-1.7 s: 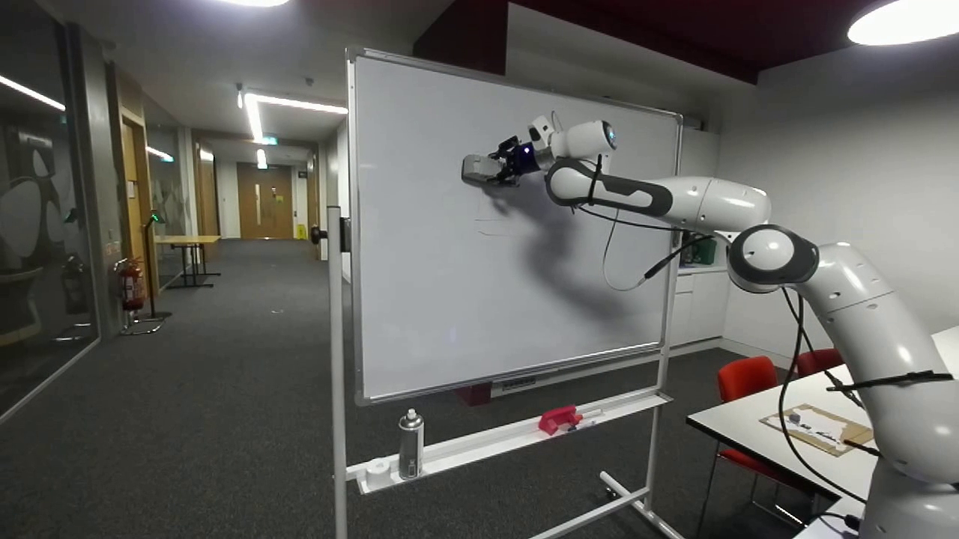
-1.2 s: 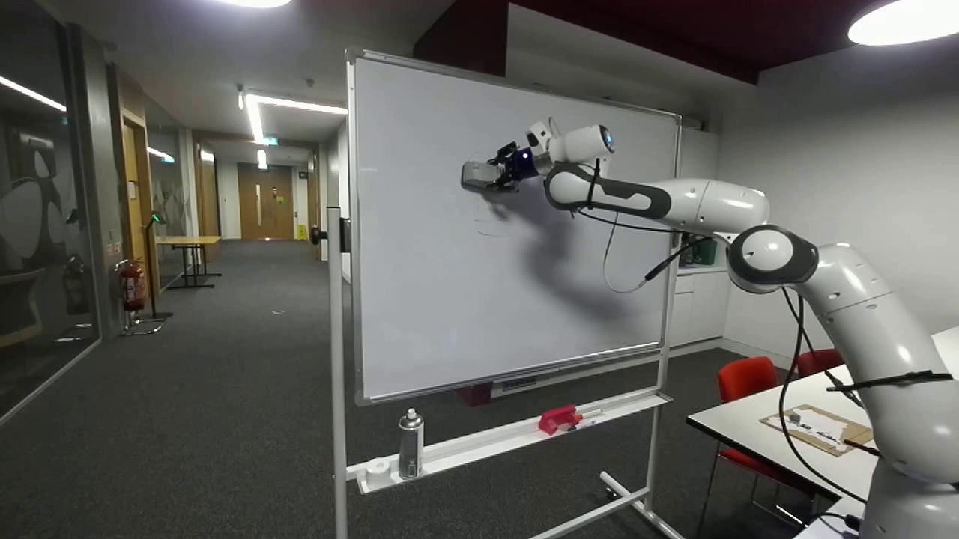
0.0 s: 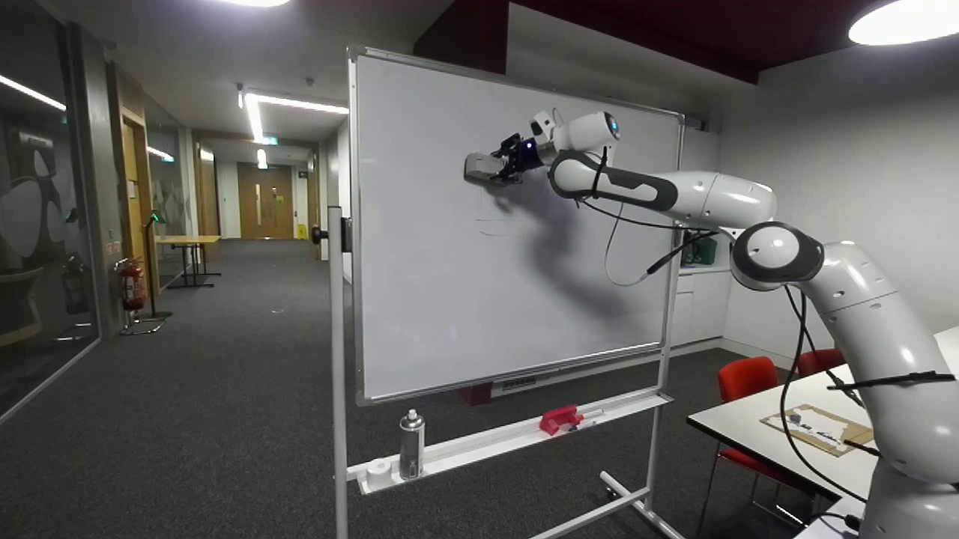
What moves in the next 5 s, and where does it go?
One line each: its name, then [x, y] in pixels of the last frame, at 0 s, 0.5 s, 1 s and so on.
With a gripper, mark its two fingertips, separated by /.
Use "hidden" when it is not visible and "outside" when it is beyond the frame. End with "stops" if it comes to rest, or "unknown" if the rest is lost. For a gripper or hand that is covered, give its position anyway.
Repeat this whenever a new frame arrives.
grey whiteboard eraser: [485, 168] [497, 153] [493, 159] [490, 175] [488, 196] [485, 193] [483, 190] [481, 187] [483, 177] [485, 167] [498, 152]
gripper: [490, 160]/[489, 178] [506, 138]/[503, 156] [498, 152]/[496, 169] [495, 167]/[494, 184] [493, 189]/[492, 206] [492, 188]/[491, 204] [485, 173]/[485, 190] [486, 178]/[486, 194] [489, 168]/[486, 183] [494, 159]/[486, 171] [509, 143]/[498, 153]

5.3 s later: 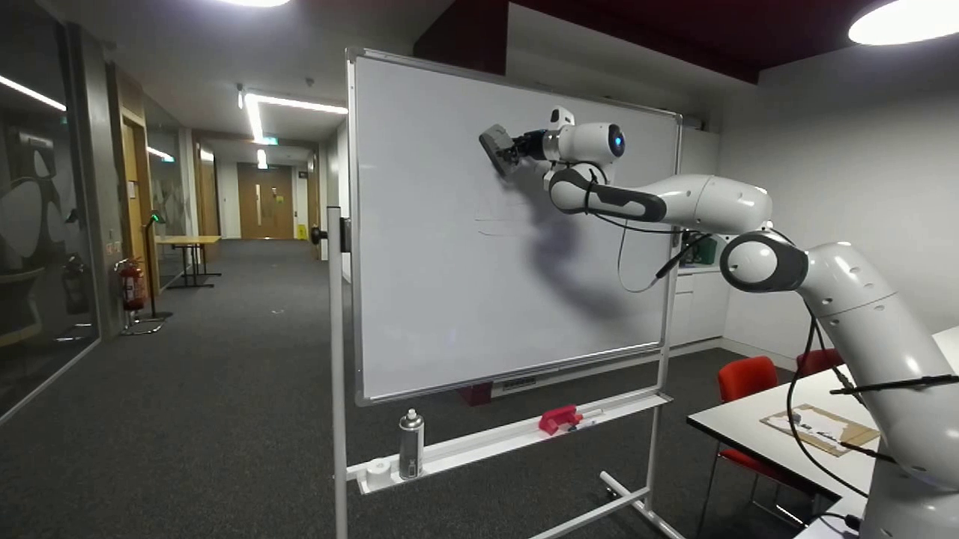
grey whiteboard eraser: [499, 151] [500, 150] [502, 150] [502, 159] [515, 159] [525, 158] [530, 159] [535, 160] [524, 173] [514, 183] [523, 174]
gripper: [508, 142]/[497, 152] [509, 143]/[497, 151] [511, 143]/[498, 149] [512, 152]/[498, 157] [522, 157]/[509, 162] [526, 158]/[512, 163] [530, 165]/[517, 170] [543, 157]/[530, 162] [531, 169]/[519, 175] [520, 179]/[509, 187] [532, 165]/[521, 172]

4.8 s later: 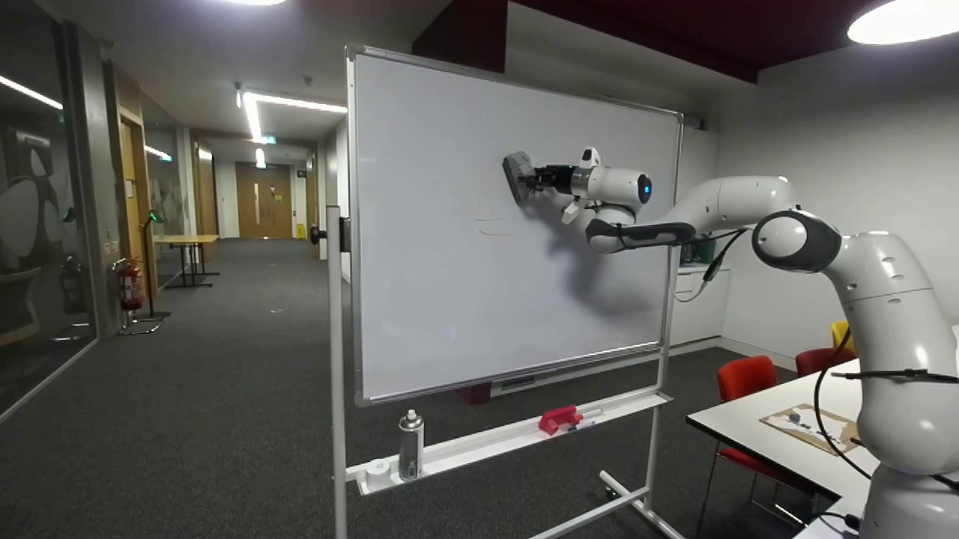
grey whiteboard eraser: [520, 177] [528, 169] [539, 162] [557, 155] [571, 150] [546, 161] [521, 181] [507, 209] [505, 219] [508, 215] [521, 201]
gripper: [528, 171]/[518, 178] [538, 161]/[527, 167] [543, 160]/[532, 165] [566, 150]/[554, 152] [579, 144]/[567, 146] [560, 150]/[548, 154] [526, 176]/[516, 185] [512, 203]/[505, 215] [510, 215]/[503, 228] [515, 211]/[508, 223] [523, 200]/[515, 211]

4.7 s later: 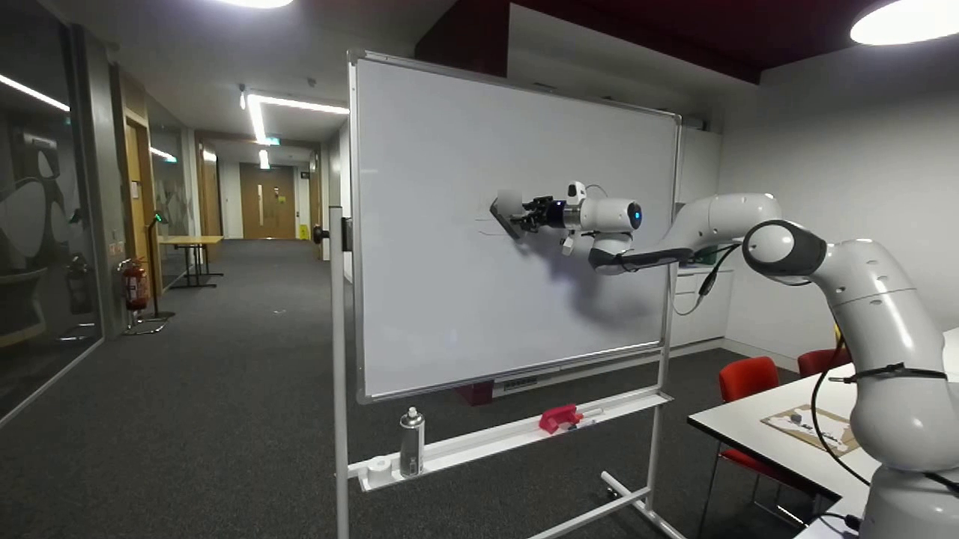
grey whiteboard eraser: [509, 214] [526, 194] [542, 175] [553, 163] [564, 151] [549, 153] [527, 160] [502, 181] [486, 205] [486, 217] [487, 229]
gripper: [517, 208]/[509, 220] [527, 193]/[519, 205] [552, 166]/[542, 177] [581, 144]/[569, 153] [578, 143]/[565, 151] [559, 148]/[547, 159] [533, 156]/[523, 168] [510, 171]/[502, 186] [485, 218]/[480, 233] [488, 253]/[484, 267] [491, 237]/[487, 250]

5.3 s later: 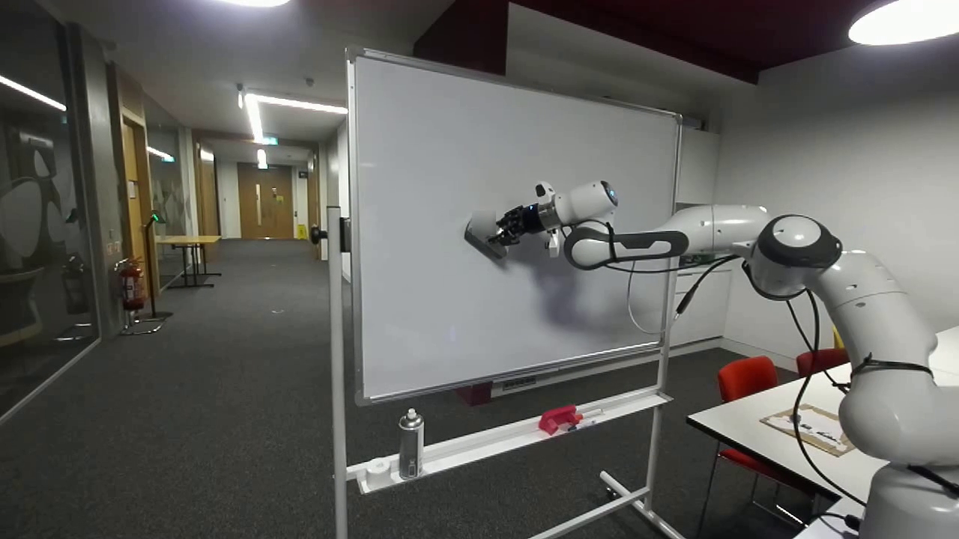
grey whiteboard eraser: [487, 235] [498, 202] [510, 171] [523, 147] [527, 136] [525, 136] [522, 136] [514, 139] [487, 151] [490, 168] [493, 185]
gripper: [491, 228]/[487, 241] [498, 202]/[493, 214] [520, 161]/[511, 172] [532, 141]/[520, 149] [538, 131]/[524, 134] [542, 129]/[528, 129] [540, 130]/[525, 130] [523, 132]/[509, 133] [496, 145]/[482, 149] [466, 170]/[456, 177] [482, 179]/[474, 188]

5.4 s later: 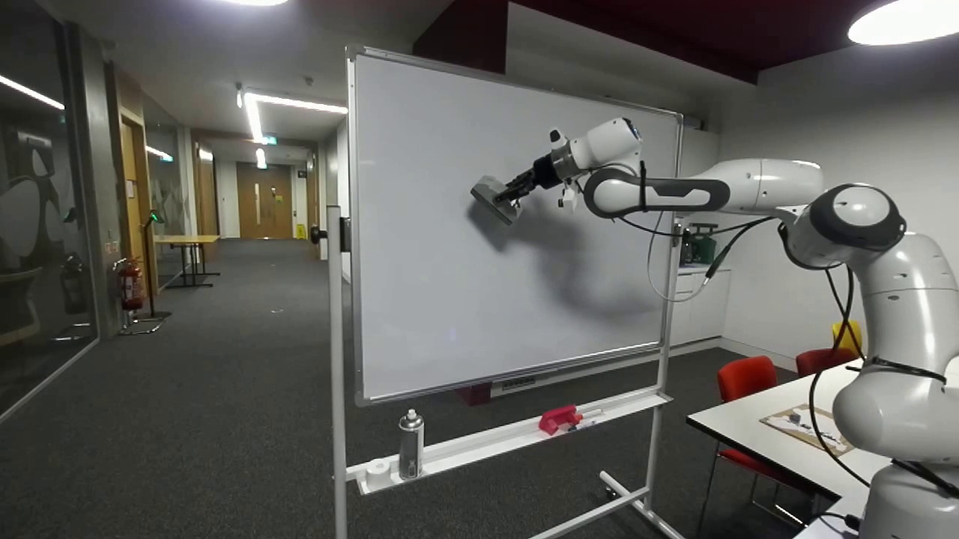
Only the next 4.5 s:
grey whiteboard eraser: [496, 199] [519, 193] [546, 187] [561, 184] [568, 189] [579, 188] [599, 178] [604, 178] [607, 181] [614, 178]
gripper: [501, 192]/[495, 200] [523, 184]/[517, 193] [553, 180]/[546, 186] [564, 176]/[556, 180] [570, 186]/[558, 189] [586, 183]/[571, 184] [609, 174]/[592, 174] [614, 173]/[597, 173] [615, 178]/[598, 178] [624, 173]/[608, 172]

